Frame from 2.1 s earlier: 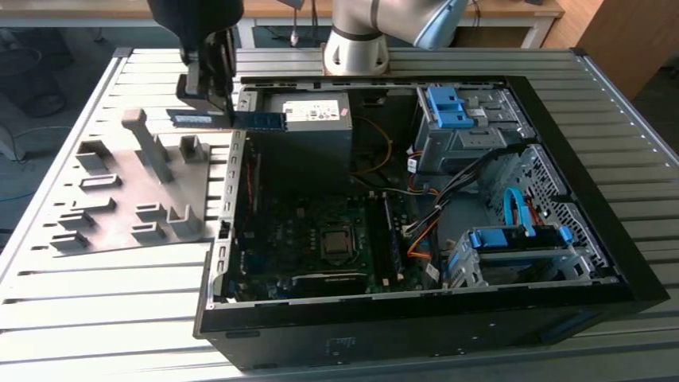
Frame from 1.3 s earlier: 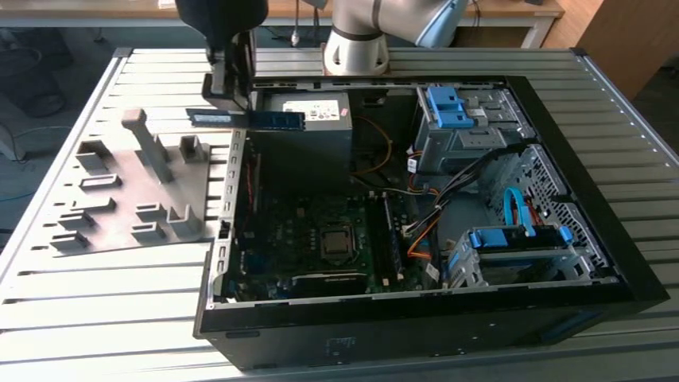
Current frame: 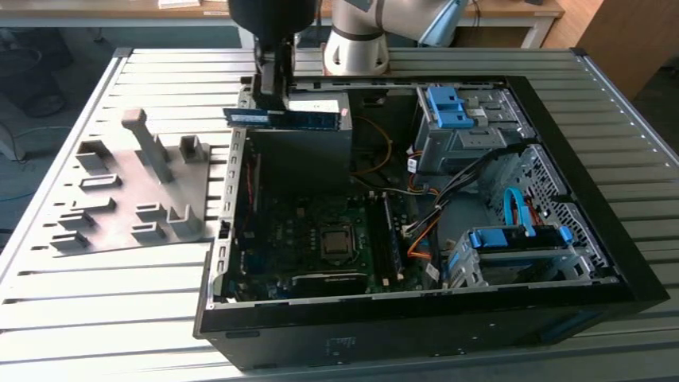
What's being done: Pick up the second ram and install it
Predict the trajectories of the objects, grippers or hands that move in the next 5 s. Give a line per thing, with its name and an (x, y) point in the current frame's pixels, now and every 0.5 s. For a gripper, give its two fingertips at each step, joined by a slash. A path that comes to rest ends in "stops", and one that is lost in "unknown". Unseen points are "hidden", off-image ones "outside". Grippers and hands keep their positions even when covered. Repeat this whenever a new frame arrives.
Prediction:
blue RAM stick: (281, 119) (293, 119) (301, 120) (309, 120) (316, 120) (325, 120) (333, 121) (337, 125) (342, 128) (346, 132) (349, 139)
gripper: (278, 124)/(278, 126) (290, 124)/(290, 126) (298, 124)/(298, 127) (306, 124)/(306, 127) (313, 124)/(313, 127) (322, 124)/(321, 126) (330, 124)/(330, 126) (337, 124)/(337, 126) (342, 125)/(341, 127) (343, 133)/(342, 135) (344, 145)/(344, 148)

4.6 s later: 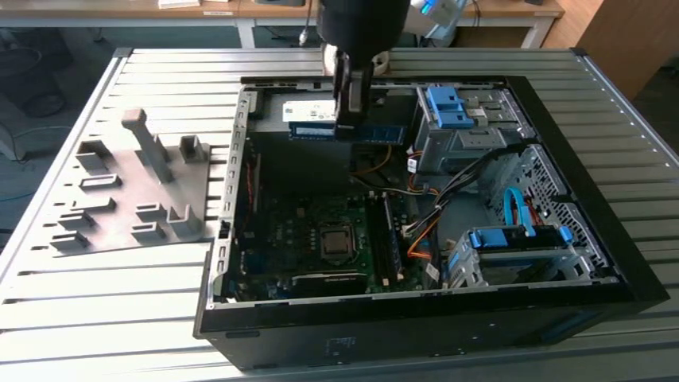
blue RAM stick: (347, 133) (350, 141) (353, 149) (355, 157) (355, 165) (354, 177) (358, 186) (364, 191) (365, 197) stops
gripper: (343, 135)/(343, 137) (344, 147)/(344, 149) (351, 153)/(351, 156) (352, 159)/(353, 162) (352, 165)/(352, 167) (353, 178)/(353, 180) (355, 189)/(356, 191) (362, 194)/(363, 196) (363, 200)/(364, 203) stops

